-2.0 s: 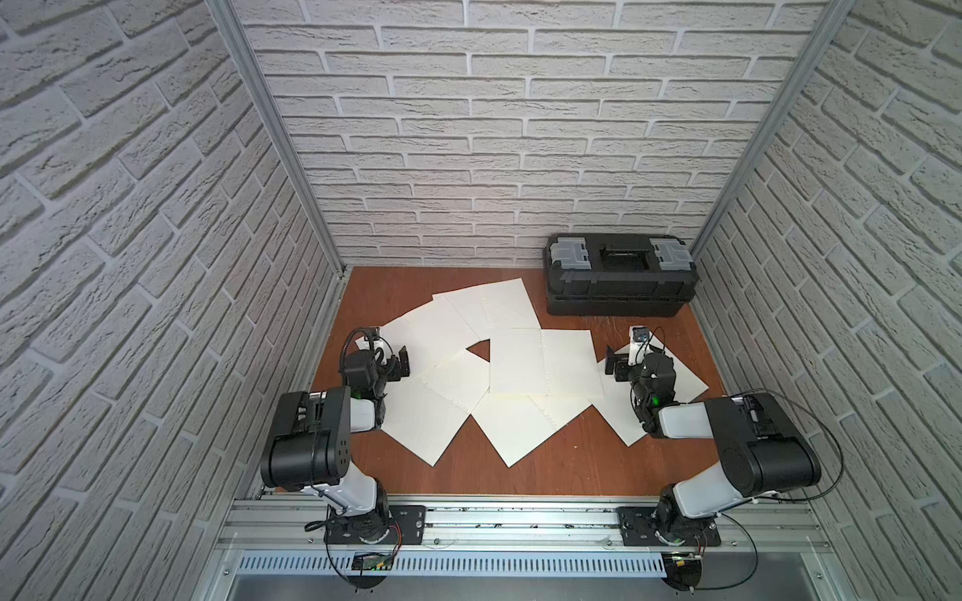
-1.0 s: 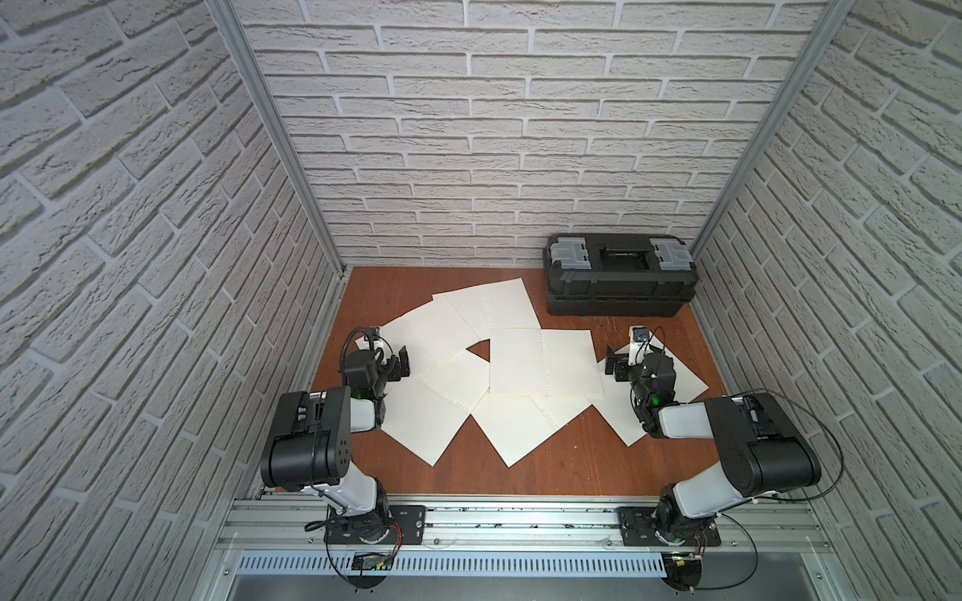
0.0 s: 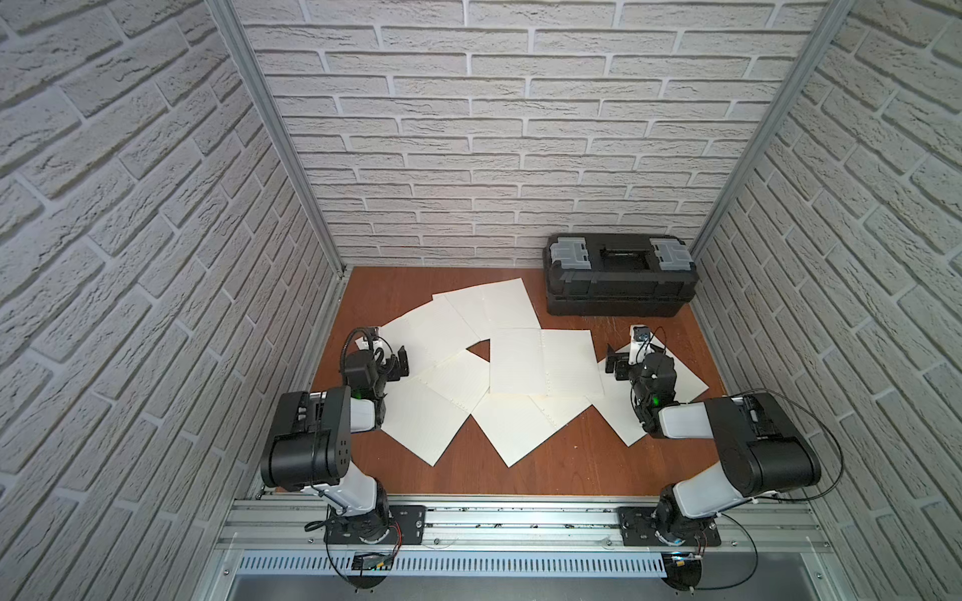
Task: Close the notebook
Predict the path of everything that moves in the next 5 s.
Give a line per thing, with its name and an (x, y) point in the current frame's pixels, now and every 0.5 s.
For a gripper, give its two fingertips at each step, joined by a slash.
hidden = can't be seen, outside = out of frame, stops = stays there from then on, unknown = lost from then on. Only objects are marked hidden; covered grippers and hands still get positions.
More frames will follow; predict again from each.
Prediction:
robot's left gripper: (367, 351)/(402, 349) (355, 328)/(392, 324) (336, 313)/(376, 304) (332, 331)/(371, 315) (341, 353)/(378, 333) (352, 373)/(385, 350) (362, 384)/(392, 361) (371, 385)/(394, 365) (373, 388)/(395, 369) stops
robot's right gripper: (608, 345)/(644, 343) (611, 345)/(646, 343) (614, 340)/(650, 339) (616, 287)/(655, 289) (571, 281)/(606, 282) (502, 292)/(532, 287) (471, 318)/(497, 313) (462, 324)/(479, 322) (461, 334)/(476, 333) stops

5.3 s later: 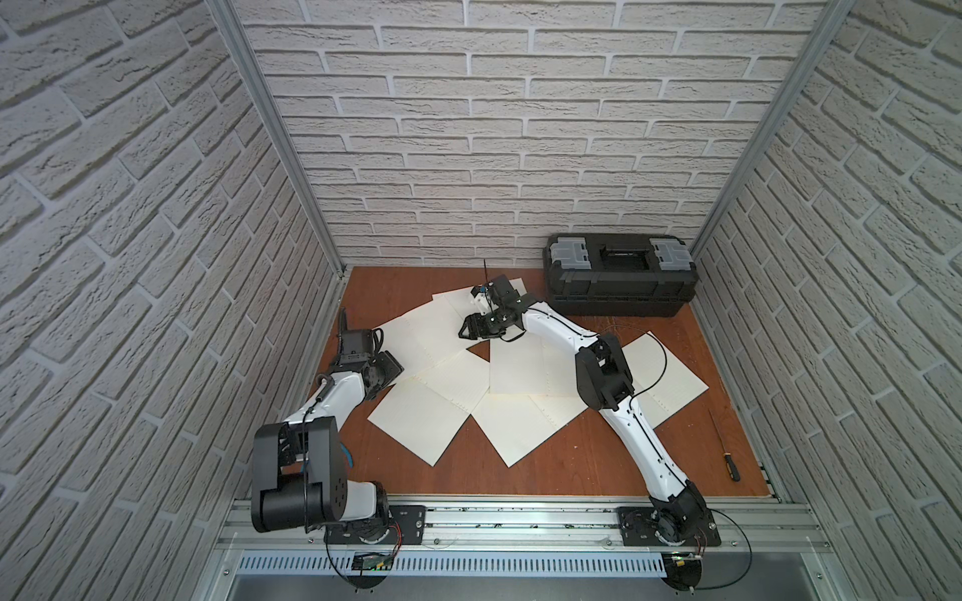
yellow-covered notebook: (418, 341) (417, 340) (416, 338) (414, 338) (409, 338) stops
robot's left gripper: (379, 383)/(396, 366) (380, 375)/(393, 363) (384, 372)/(390, 366) (385, 372)/(387, 370) (382, 370)/(383, 370) (373, 362)/(373, 361) (376, 352)/(383, 346) (379, 341)/(391, 332) (388, 329)/(401, 316) (392, 332)/(404, 319) (397, 342)/(405, 335)

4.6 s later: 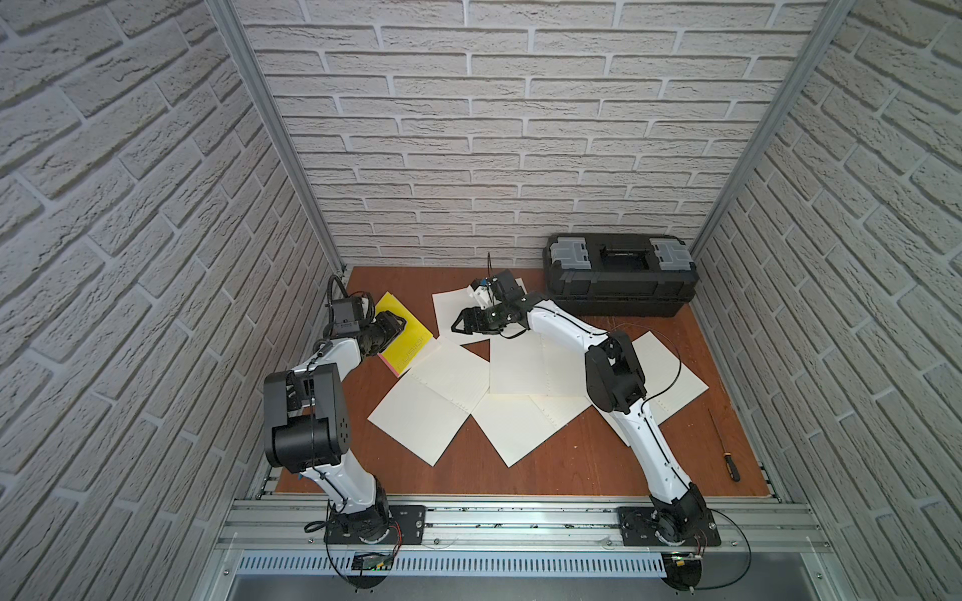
robot's left gripper: (393, 333)/(404, 321) (398, 343)/(407, 336) (400, 349)/(412, 341) (386, 361)/(403, 351) (382, 370)/(399, 359) (381, 375)/(397, 363) (380, 374)/(396, 361) (382, 371)/(396, 358) (381, 362)/(395, 349) (379, 349)/(391, 336) (380, 334)/(391, 321)
robot's right gripper: (453, 328)/(472, 328) (450, 323)/(464, 324) (448, 322)/(461, 324) (443, 331)/(454, 332) (428, 333)/(441, 332) (429, 341)/(443, 338) (428, 342)/(442, 339) (425, 344)/(440, 341) (423, 348)/(437, 345) (420, 351)/(434, 348) (415, 348)/(429, 346)

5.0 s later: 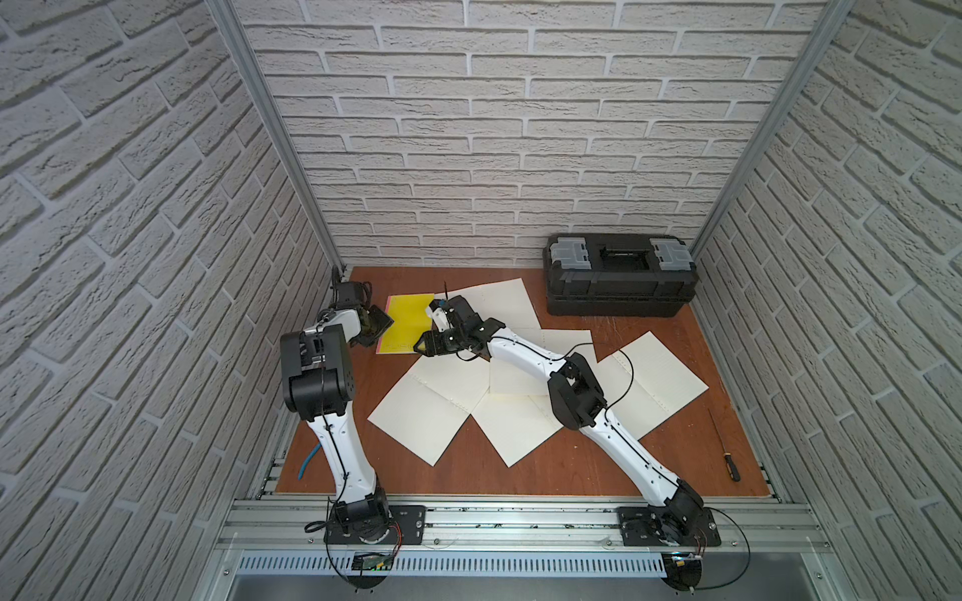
robot's left gripper: (380, 334)/(391, 321) (377, 332)/(389, 319) (391, 316)/(410, 308) (407, 326)/(428, 325) (412, 329)/(431, 329) (414, 328)/(432, 327) (412, 329)/(430, 328) (409, 327)/(426, 327) (400, 322)/(417, 320) stops
robot's right gripper: (415, 348)/(429, 346) (414, 343)/(428, 342) (432, 328)/(446, 326) (497, 312)/(515, 313) (509, 325)/(528, 326) stops

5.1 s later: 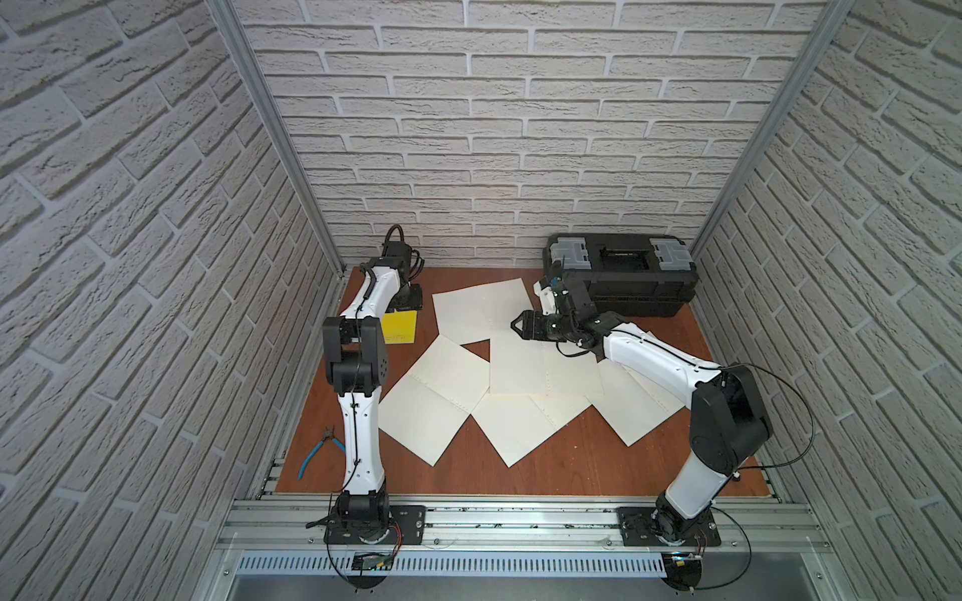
robot's left gripper: (396, 309)/(417, 307) (429, 321)/(451, 318) (464, 337)/(486, 333) (477, 346)/(497, 342) (482, 348)/(501, 344) (487, 349)/(505, 345) (496, 349)/(511, 344) (497, 354)/(509, 349) (499, 352)/(502, 351) (497, 348)/(497, 348) (475, 350)/(475, 350)
robot's right gripper: (513, 324)/(532, 326) (540, 342)/(564, 345) (574, 356)/(600, 362) (581, 360)/(606, 367) stops

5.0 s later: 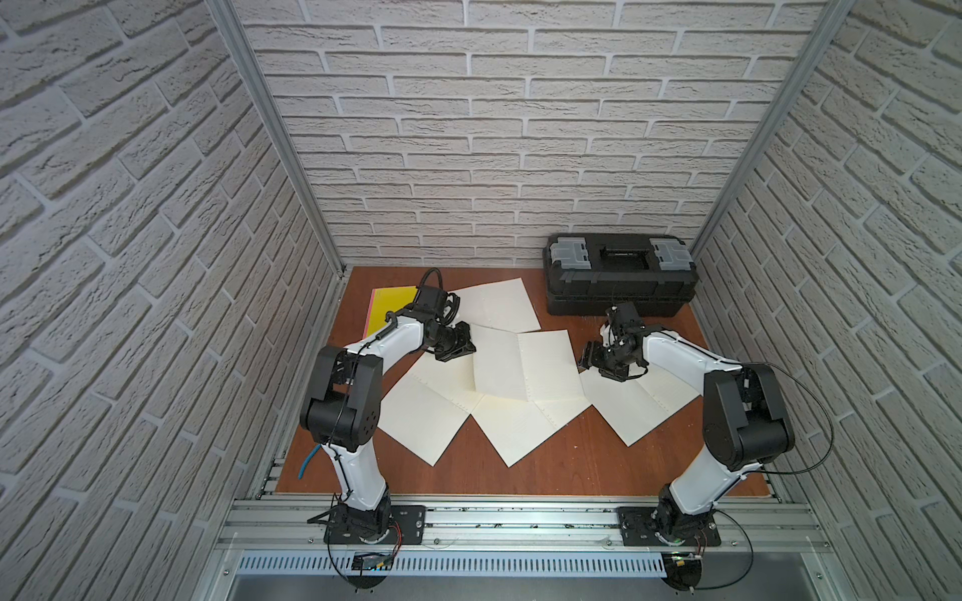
yellow-covered notebook: (525, 364) (507, 371) (513, 368) (521, 368) (529, 369) stops
robot's left gripper: (475, 350)/(475, 350) (461, 352)/(461, 352) (472, 342)/(478, 339) (492, 339)/(500, 337) (516, 342)/(527, 340) (530, 340)/(542, 339) (516, 358)/(528, 357) (513, 368)/(524, 368) (512, 369)/(525, 369) (499, 368)/(513, 367) (499, 369)/(513, 369)
robot's right gripper: (579, 364)/(602, 373) (561, 368)/(582, 375) (552, 367)/(573, 375) (547, 366)/(568, 374) (559, 347)/(582, 356) (567, 347)/(591, 356) (561, 353)/(584, 361) (548, 367)/(566, 372) (545, 370)/(560, 375) stops

